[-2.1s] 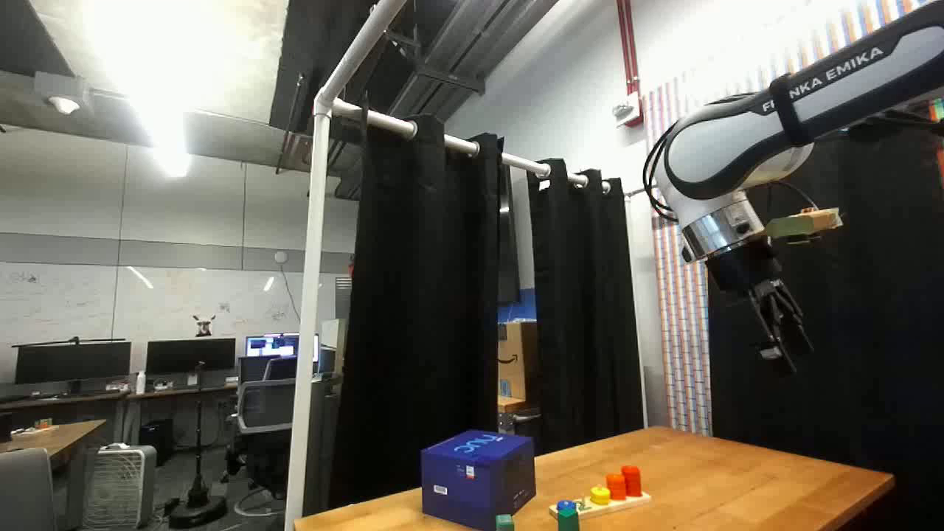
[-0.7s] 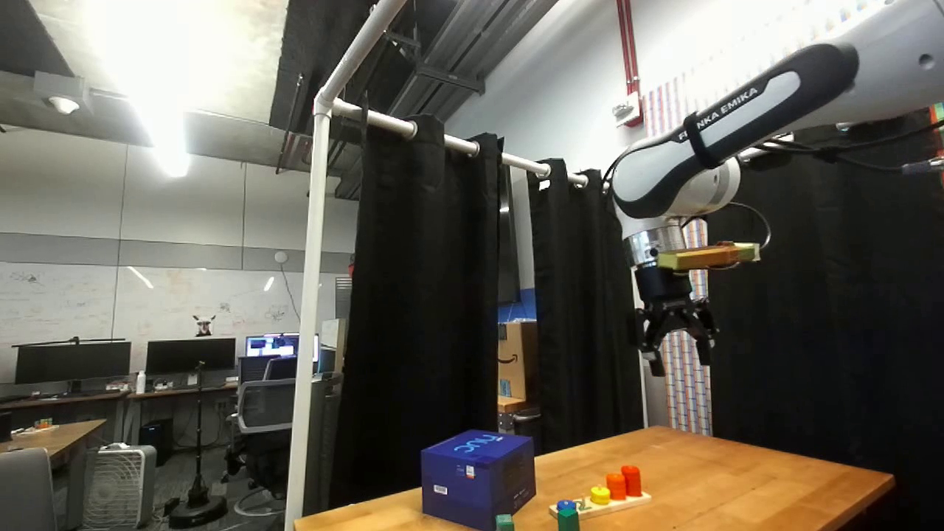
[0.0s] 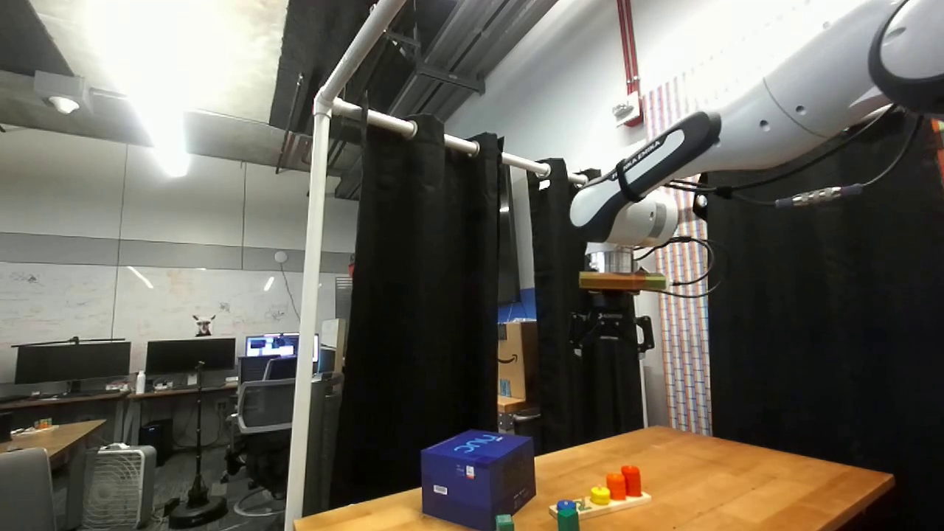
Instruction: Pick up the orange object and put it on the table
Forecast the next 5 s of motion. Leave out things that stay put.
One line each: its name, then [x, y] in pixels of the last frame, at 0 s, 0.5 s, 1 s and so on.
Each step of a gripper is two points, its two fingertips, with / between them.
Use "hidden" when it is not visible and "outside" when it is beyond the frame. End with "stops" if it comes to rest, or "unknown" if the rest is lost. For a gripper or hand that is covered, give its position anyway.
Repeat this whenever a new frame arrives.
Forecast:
gripper: [636, 371]/[587, 369] [619, 390]/[577, 385] [608, 420]/[574, 411] [604, 453]/[575, 441] [612, 464]/[584, 452] [621, 472]/[592, 461] [629, 483]/[599, 473] [636, 483]/[606, 474] [632, 486]/[614, 481] [630, 485]/[616, 481] [629, 476]/[615, 473]

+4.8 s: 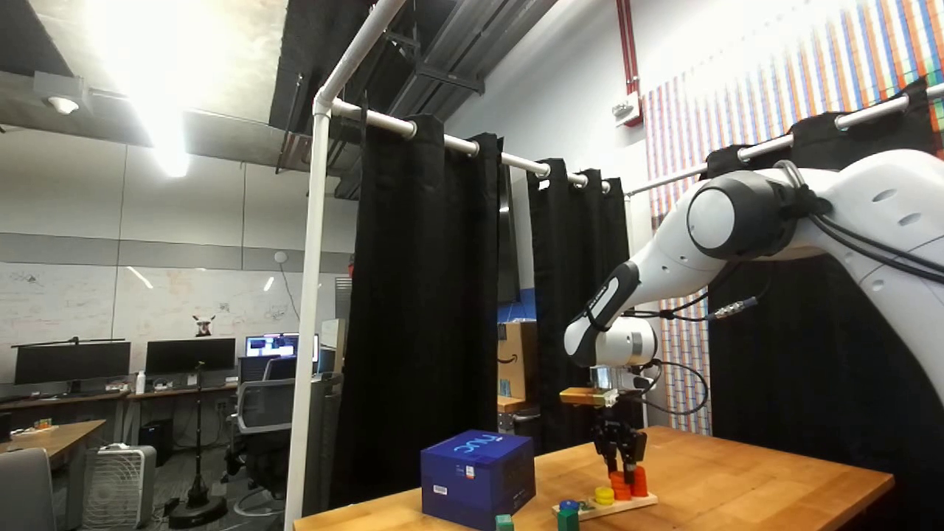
orange ring: [619, 478] [615, 457] [603, 448] [590, 441] [595, 469] [612, 496] [615, 506] [611, 509] [612, 515] [613, 521] [614, 524]
gripper: [630, 482]/[616, 478] [627, 462]/[612, 459] [624, 451]/[609, 449] [601, 444]/[582, 443] [601, 470]/[579, 469] [628, 503]/[605, 503] [629, 510]/[607, 509] [621, 510]/[600, 509] [627, 507]/[592, 504] [632, 498]/[585, 495] [635, 435]/[587, 436]

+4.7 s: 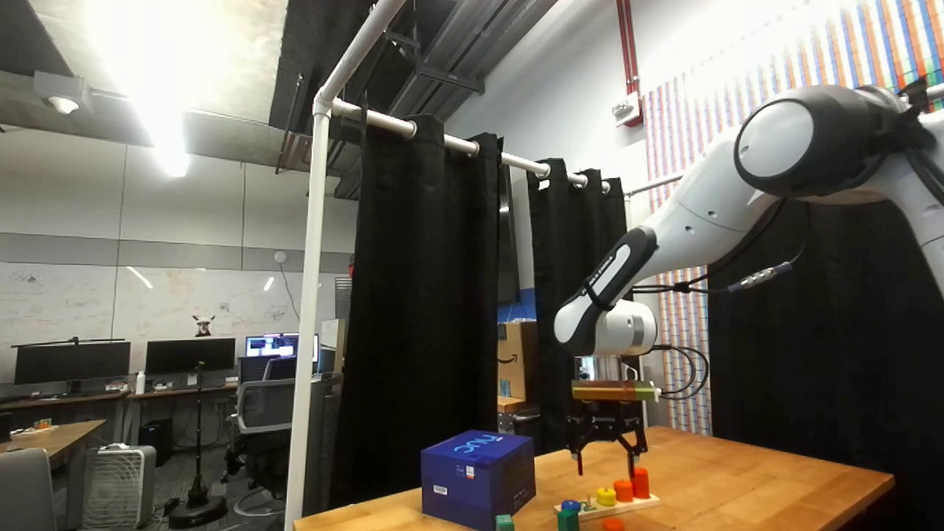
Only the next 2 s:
gripper: [630, 475]/[583, 473] [650, 403]/[601, 406] [694, 374]/[654, 379] [725, 378]/[694, 385] [750, 385]/[720, 394]

